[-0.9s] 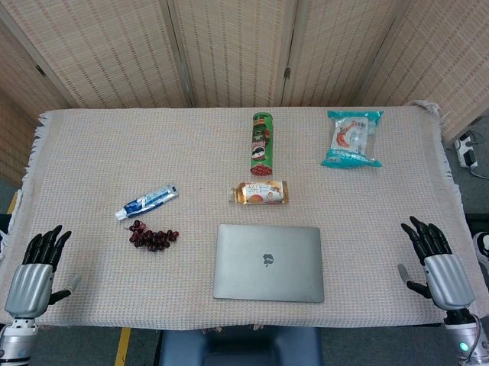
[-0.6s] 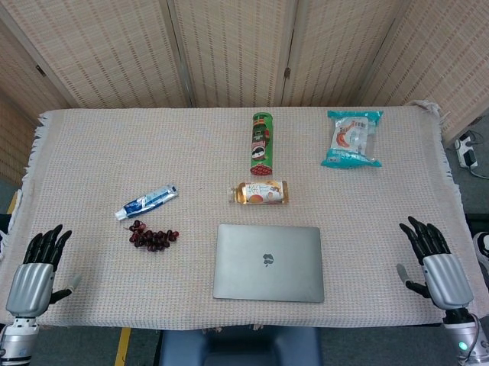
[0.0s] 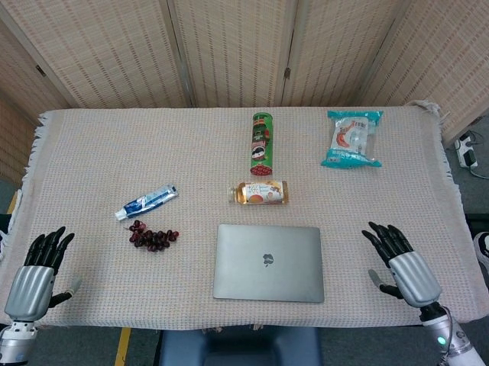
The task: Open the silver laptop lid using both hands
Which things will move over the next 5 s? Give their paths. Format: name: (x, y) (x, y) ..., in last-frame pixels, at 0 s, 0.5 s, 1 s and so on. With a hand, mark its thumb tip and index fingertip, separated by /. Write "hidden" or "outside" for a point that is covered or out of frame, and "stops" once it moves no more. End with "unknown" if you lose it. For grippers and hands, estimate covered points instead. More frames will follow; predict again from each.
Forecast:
silver laptop: (268, 262) (268, 262) (268, 262) (268, 262) (269, 257) (267, 246) (265, 237) (265, 234) stops
left robot hand: (80, 278)/(73, 234) (87, 283)/(84, 237) (90, 284)/(87, 238) (91, 284)/(87, 239) (91, 283)/(86, 237) (96, 280)/(94, 235) (130, 289)/(139, 248) (172, 291)/(192, 261) (203, 287)/(228, 261) (213, 280)/(235, 258) (214, 280)/(236, 258)
right robot hand: (370, 271)/(362, 231) (302, 290)/(279, 259) (274, 300)/(245, 275) (267, 303)/(237, 277) (266, 297)/(237, 271) (264, 282)/(236, 259) (261, 264)/(234, 243) (261, 258)/(234, 236) (259, 256)/(232, 234) (258, 255)/(232, 234) (261, 253)/(236, 230)

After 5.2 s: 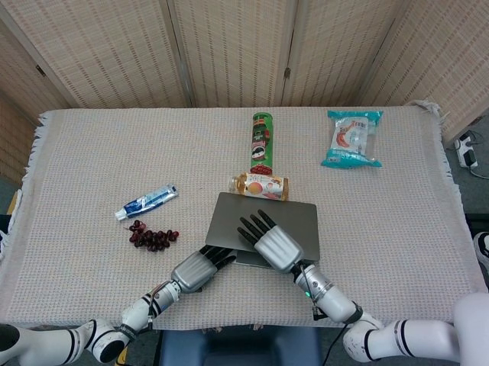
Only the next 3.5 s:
silver laptop: (264, 232) (265, 229) (265, 221) (266, 216) stops
left robot hand: (214, 280)/(236, 258) (213, 282)/(236, 259) (214, 284)/(237, 262) (214, 284)/(236, 262) (213, 283)/(235, 262) (198, 275)/(220, 250) (138, 248)/(153, 217) (67, 252)/(71, 217)
right robot hand: (262, 252)/(238, 229) (275, 221)/(255, 194) (296, 185)/(278, 154) (303, 169)/(289, 134) (309, 161)/(296, 125) (319, 171)/(303, 137) (367, 213)/(352, 178) (408, 255)/(398, 220)

